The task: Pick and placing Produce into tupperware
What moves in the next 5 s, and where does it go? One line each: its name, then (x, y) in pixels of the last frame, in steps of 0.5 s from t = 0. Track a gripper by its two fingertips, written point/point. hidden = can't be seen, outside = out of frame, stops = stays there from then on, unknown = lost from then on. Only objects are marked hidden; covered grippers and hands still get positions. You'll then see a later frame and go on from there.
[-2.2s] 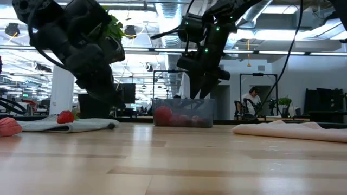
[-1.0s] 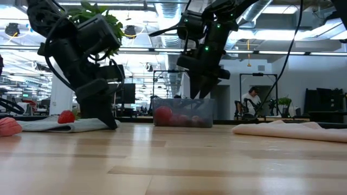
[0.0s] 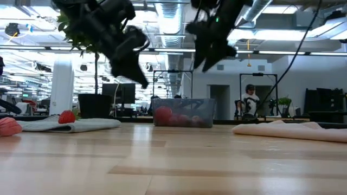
small dark blueberry: (144, 86) (162, 61) hidden (158, 124) (158, 124) (158, 124) (158, 124) (159, 124) (159, 124) (160, 124) (163, 124)
robot's left gripper: (147, 85)/(148, 84) (164, 62)/(164, 62) (158, 70)/(158, 70) (138, 25)/(138, 25) outside outside outside outside outside stops
robot's right gripper: (195, 70)/(204, 73) (199, 55)/(208, 60) (200, 54)/(209, 59) (176, 76)/(187, 81) (148, 107)/(163, 111) (150, 105)/(164, 112) (154, 109)/(167, 116) (158, 113)/(169, 118) (146, 125)/(157, 129) (153, 128)/(163, 131) (157, 126)/(166, 128)

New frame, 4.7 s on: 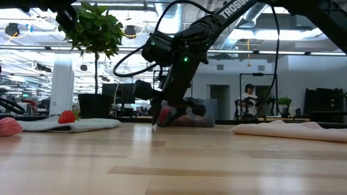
small dark blueberry: (160, 124) (164, 124) (167, 124) (168, 124) (169, 124) (170, 124) (170, 124) (170, 124) (171, 124) (170, 124) (170, 106)
robot's left gripper: outside outside outside outside outside outside outside outside (85, 1)/(85, 1) stops
robot's right gripper: (154, 126)/(165, 129) (161, 124)/(170, 126) (161, 126)/(170, 127) (165, 132)/(183, 132) (165, 131)/(182, 131) (165, 129)/(181, 130) (164, 128)/(180, 129) (165, 128)/(181, 128) (170, 128)/(177, 128) (169, 128)/(174, 128) (163, 118)/(169, 118)

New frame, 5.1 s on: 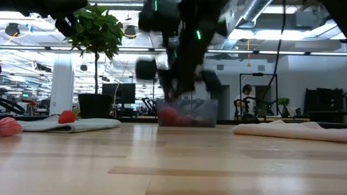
small dark blueberry: (170, 100) (181, 85) hidden hidden hidden hidden hidden hidden hidden hidden hidden
red strawberry: (67, 117) (67, 117) (67, 117) (67, 117) (67, 117) (67, 117) (67, 117) (67, 117) (67, 117) (79, 109) (93, 98)
robot's left gripper: (87, 3)/(87, 3) (90, 13)/(90, 13) (90, 17)/(90, 17) (88, 19)/(88, 19) (88, 20)/(88, 20) (75, 33)/(74, 31) (69, 88)/(69, 86) (69, 105)/(73, 100) (68, 118)/(74, 115) (72, 121)/(76, 119) (75, 119)/(77, 118)
robot's right gripper: (165, 102)/(171, 103) (179, 77)/(184, 78) (174, 89)/(188, 89) (136, 62)/(154, 68) (74, 42)/(101, 61) (36, 78)/(72, 94) (78, 37)/(104, 53) (104, 16)/(127, 31) (108, 19)/(131, 32) stops

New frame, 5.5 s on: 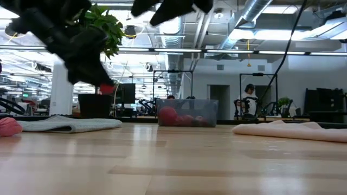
red strawberry: (107, 88) (138, 66) (165, 76) (178, 99) (183, 114) stops
robot's left gripper: (110, 89)/(113, 86) (141, 61)/(143, 55) (171, 75)/(174, 70) (174, 93)/(179, 88) (173, 83)/(180, 74) (147, 7)/outside outside outside outside outside outside
robot's right gripper: (132, 14)/(152, 24) outside outside outside outside (188, 20)/(205, 30) (117, 38)/(135, 56) (68, 84)/(92, 95) (34, 116)/(63, 119) (27, 102)/(57, 107) (25, 97)/(56, 104)

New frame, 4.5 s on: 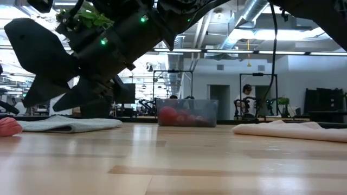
robot's left gripper: outside outside outside outside outside (73, 25)/(61, 1) (84, 60)/(80, 44) (90, 56)/(82, 41) (91, 61)/(85, 46) (92, 72)/(90, 60) (74, 97)/(75, 87)
robot's right gripper: (27, 102)/(57, 107) (25, 97)/(56, 104) (22, 96)/(54, 104) outside/(32, 86) (28, 87)/(57, 97) outside/(109, 8) outside outside (251, 17)/(250, 33) (275, 20)/(260, 35) (310, 15)/(279, 30)

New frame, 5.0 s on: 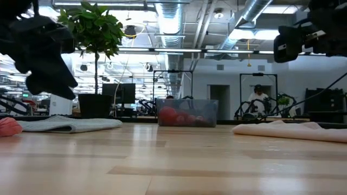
pink ridged fruit: (8, 127) (8, 127) (8, 127) (9, 127) (19, 124) (44, 120) (133, 111) (176, 75) (180, 86) (181, 105) (183, 112)
robot's left gripper: (74, 97)/(75, 87) (48, 94)/(51, 90) (10, 117)/(14, 122) (5, 116)/(10, 122) (8, 123)/(9, 126) (34, 119)/(35, 121) (130, 110)/(132, 110) (181, 69)/(183, 69) (172, 83)/(174, 82) (170, 83)/(176, 81) (128, 62)/(131, 61)
robot's right gripper: (310, 15)/(279, 30) (310, 29)/(279, 43) (310, 31)/(279, 42) (309, 31)/(279, 42) (309, 31)/(279, 42) (304, 33)/(276, 44) (302, 34)/(274, 45) (303, 40)/(275, 51) (303, 40)/(276, 51) (302, 46)/(274, 57) (298, 51)/(271, 62)

